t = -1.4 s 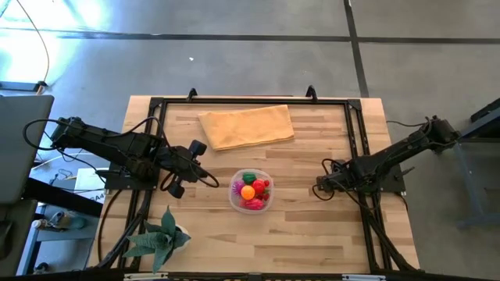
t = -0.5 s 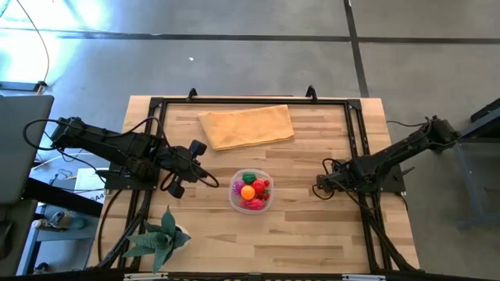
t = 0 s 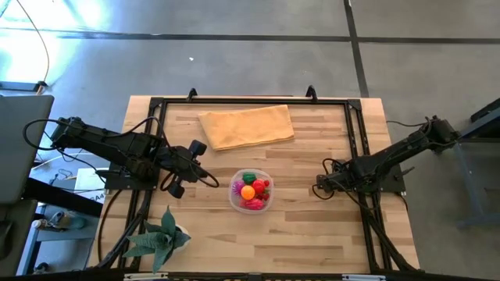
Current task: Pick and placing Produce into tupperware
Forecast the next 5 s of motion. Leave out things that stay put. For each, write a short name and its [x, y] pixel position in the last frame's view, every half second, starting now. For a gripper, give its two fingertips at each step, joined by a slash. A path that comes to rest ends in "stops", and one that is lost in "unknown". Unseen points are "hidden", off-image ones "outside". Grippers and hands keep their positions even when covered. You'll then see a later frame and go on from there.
robot's right gripper: [327, 188]/[334, 188] [327, 188]/[334, 188] [327, 188]/[334, 188] [328, 188]/[333, 188] [312, 180]/[316, 180] [276, 164]/[280, 161] [262, 193]/[264, 188] [260, 198]/[262, 193] [261, 201]/[263, 194] [260, 202]/[263, 192] [268, 187]/[270, 176]

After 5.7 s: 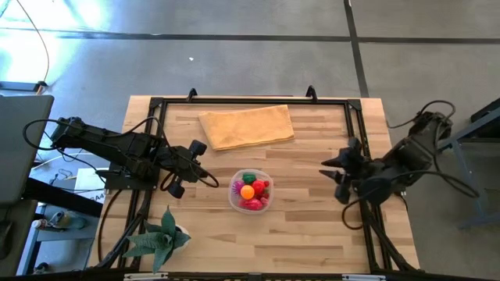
robot's left gripper: [207, 176]/[207, 176] [218, 175]/[218, 175] [195, 149]/[194, 149] [177, 144]/[177, 144] [137, 127]/[137, 127] [114, 122]/[114, 122] [100, 119]/[100, 119] [144, 139]/[144, 139] [165, 149]/[165, 149] [177, 156]/[177, 157] [185, 162]/[185, 163]
robot's right gripper: [319, 171]/[321, 164] [332, 167]/[333, 164] [348, 162]/[346, 159] [377, 115]/[376, 111] [383, 117]/[381, 114] [366, 127]/[365, 124] [352, 139]/[350, 136] [340, 151]/[338, 149] [335, 155]/[333, 153] [329, 158]/[327, 157] [318, 167]/[317, 165]

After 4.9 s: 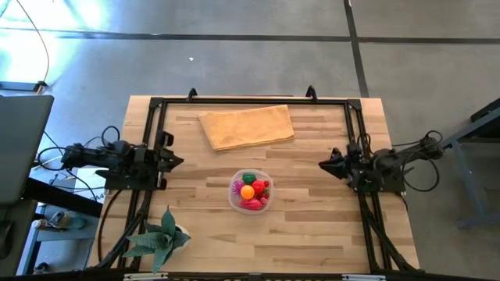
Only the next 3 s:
robot's left gripper: [184, 161]/[184, 161] [195, 173]/[195, 173] stops

